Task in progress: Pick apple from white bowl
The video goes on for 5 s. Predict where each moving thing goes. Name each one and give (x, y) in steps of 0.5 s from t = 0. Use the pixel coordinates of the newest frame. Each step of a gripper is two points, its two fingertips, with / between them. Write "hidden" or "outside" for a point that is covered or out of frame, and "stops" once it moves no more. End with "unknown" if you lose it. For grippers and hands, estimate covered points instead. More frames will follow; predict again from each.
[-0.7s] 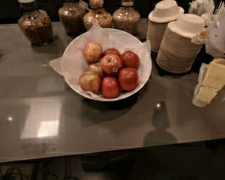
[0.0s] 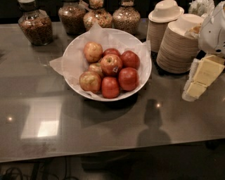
robot gripper: (187, 98)/(186, 34) (178, 94)/(180, 32) (169, 90)/(174, 29) (155, 86)/(162, 30) (132, 82)/(139, 37) (116, 80)/(122, 41) (112, 81)/(118, 42) (109, 81)/(115, 44) (105, 78)/(111, 44) (105, 78)/(112, 45) (107, 78)/(114, 46)

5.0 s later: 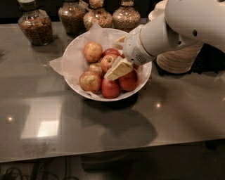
red-yellow apple with sticker: (111, 65) (111, 65) (111, 65) (111, 65) (111, 63) (111, 62) (110, 60) (108, 58) (107, 46) (106, 36) (102, 36)
robot gripper: (107, 78)/(114, 46) (107, 78)/(114, 46) (107, 78)/(115, 46) (107, 76)/(113, 49) (107, 74)/(112, 51) (107, 72)/(112, 51) (105, 70)/(111, 48) (104, 68)/(110, 45) (102, 59)/(108, 32) (101, 50)/(106, 21) (98, 50)/(102, 21)

